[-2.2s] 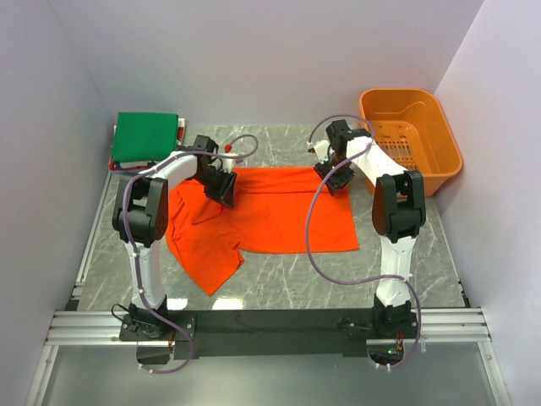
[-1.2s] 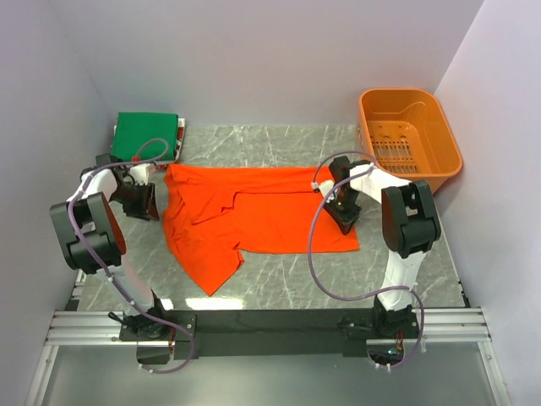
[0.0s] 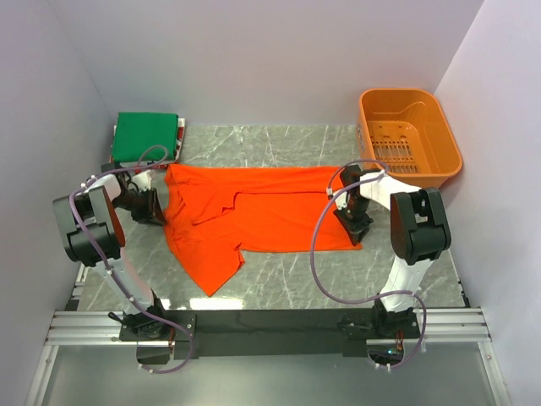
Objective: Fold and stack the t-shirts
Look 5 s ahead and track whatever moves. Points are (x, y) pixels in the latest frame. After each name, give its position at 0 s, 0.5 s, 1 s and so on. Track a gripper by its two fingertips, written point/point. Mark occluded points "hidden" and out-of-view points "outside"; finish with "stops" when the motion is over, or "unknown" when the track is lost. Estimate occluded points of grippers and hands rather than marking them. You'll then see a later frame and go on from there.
orange t-shirt: (253, 217) (249, 219) (249, 221) (249, 221) (249, 221) (249, 221) (249, 221) (249, 224) stops
robot's left gripper: (163, 223)/(167, 222) (154, 230)/(154, 230) (148, 219)/(160, 225) (204, 266)/(202, 283) (206, 263)/(206, 279) (181, 251)/(187, 265) (178, 254)/(182, 264) (174, 264)/(174, 264) stops
robot's right gripper: (354, 244)/(356, 243) (356, 244)/(356, 244) (353, 244)/(360, 239) (355, 248)/(361, 237) (351, 251)/(354, 240) (352, 253)/(354, 243) (355, 245)/(355, 244) (359, 249)/(359, 249) (360, 255)/(361, 248) (359, 264)/(359, 257) (358, 256)/(358, 256)

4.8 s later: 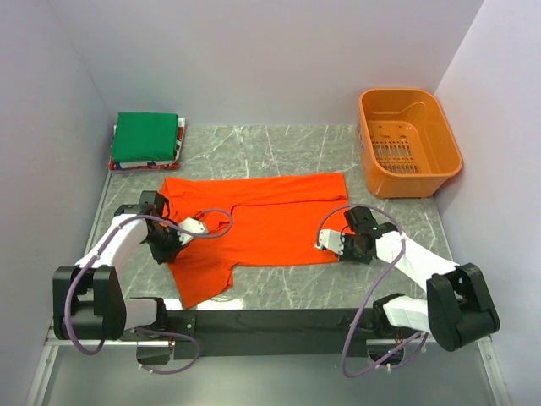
orange t-shirt: (249, 228) (248, 227) (250, 214) (250, 208) (250, 208) (250, 208) (250, 208) (251, 207) (253, 204) stops
robot's left gripper: (173, 261)/(173, 261) (169, 254)/(169, 254) (167, 228)/(167, 228) (172, 205)/(172, 205) (166, 197)/(172, 203) (180, 237)/(187, 244) (183, 243)/(191, 250) (189, 240)/(189, 240) (195, 173)/(195, 173) (190, 177)/(190, 177) (190, 176)/(190, 176)
robot's right gripper: (357, 257)/(358, 256) (358, 254)/(358, 254) (359, 229)/(359, 229) (350, 204)/(350, 204) (344, 197)/(350, 186) (344, 207)/(346, 204) (343, 210)/(345, 208) (343, 209)/(345, 206) (340, 201)/(346, 194) (341, 199)/(343, 196) (338, 192)/(343, 187)

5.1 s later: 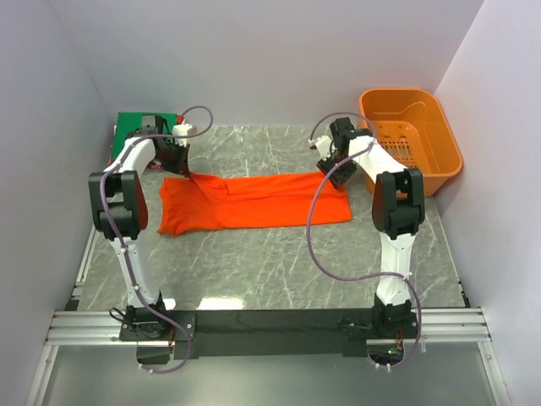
orange t-shirt: (253, 202) (253, 202) (253, 202) (255, 203) (258, 205) (260, 208) (268, 227) (267, 225) (265, 217) (260, 217) (259, 223)
robot's left gripper: (189, 174)/(189, 174) (194, 204)/(194, 204) (194, 199)/(199, 203) (192, 204)/(197, 206) (163, 228)/(170, 228) (163, 224)/(164, 224) (173, 196)/(181, 197) (199, 206)/(201, 206) (213, 154)/(220, 156) (208, 147)/(216, 149) (227, 180)/(234, 181)
robot's right gripper: (336, 188)/(343, 182) (334, 188)/(342, 181) (332, 191)/(337, 186) (320, 201)/(324, 197) (326, 209)/(330, 204) (329, 216)/(334, 211) (335, 260)/(338, 255) (331, 252)/(334, 248) (328, 250)/(330, 246) (306, 277)/(307, 275) (294, 268)/(297, 262)

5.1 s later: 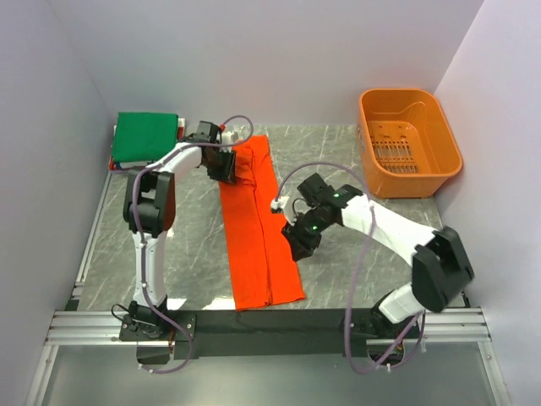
orange t-shirt: (259, 224) (253, 207) (249, 200) (249, 200) (249, 200) (249, 200) (250, 200) (251, 197) (251, 187) (252, 178) (251, 172)
robot's left gripper: (229, 183)/(235, 183) (236, 157)/(244, 158) (211, 146)/(226, 152) (206, 242)/(211, 260) (212, 261)/(211, 279) (220, 272)/(217, 283) (222, 271)/(222, 273) (224, 267)/(224, 267) (227, 231)/(227, 231) (230, 184)/(230, 184) (229, 172)/(229, 172)
robot's right gripper: (293, 260)/(296, 253) (293, 236)/(298, 229) (289, 251)/(293, 234) (283, 288)/(279, 271) (272, 279)/(269, 269) (272, 273)/(272, 273) (274, 273)/(274, 273) (275, 269)/(275, 269) (274, 225)/(274, 225) (273, 178)/(273, 178) (271, 170)/(271, 170)

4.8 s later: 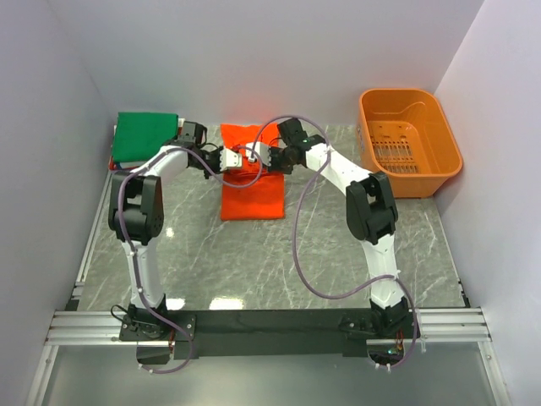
orange t-shirt: (251, 173) (251, 172) (251, 172) (251, 172) (250, 173) (247, 181) (244, 194) (249, 230) (250, 225) (248, 215) (246, 206)
robot's left gripper: (230, 172)/(230, 172) (226, 167)/(226, 174) (206, 174)/(210, 187) (225, 208)/(226, 222) (226, 211)/(226, 218) (224, 216)/(224, 216) (219, 229)/(219, 229) (215, 242)/(215, 242) (226, 193)/(226, 193) (226, 189)/(226, 189) (222, 178)/(222, 178)
robot's right gripper: (272, 170)/(272, 170) (268, 167)/(269, 156) (278, 179)/(280, 168) (270, 216)/(270, 206) (274, 219)/(273, 213) (272, 213)/(272, 213) (279, 225)/(279, 225) (282, 237)/(282, 237) (278, 196)/(278, 196) (275, 190)/(275, 190) (272, 179)/(272, 179)

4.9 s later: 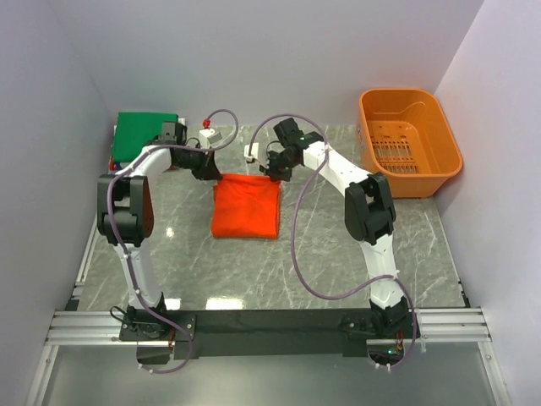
orange t-shirt: (246, 206) (246, 204) (246, 204) (244, 202) (243, 200) (242, 196) (242, 194) (242, 194) (245, 194) stops
robot's left gripper: (222, 178)/(222, 178) (216, 181)/(220, 182) (217, 162)/(222, 162) (231, 181)/(234, 178) (227, 180)/(230, 177) (234, 200)/(236, 197) (229, 198)/(231, 196) (228, 217)/(230, 214) (204, 203)/(208, 200) (150, 170)/(170, 161) (144, 180)/(164, 169)
robot's right gripper: (272, 180)/(272, 180) (272, 173)/(274, 166) (263, 159)/(266, 156) (263, 178)/(264, 178) (266, 173)/(268, 174) (255, 205)/(256, 206) (248, 197)/(250, 198) (252, 218)/(254, 219) (273, 210)/(276, 211) (225, 224)/(231, 213) (229, 229)/(233, 219)

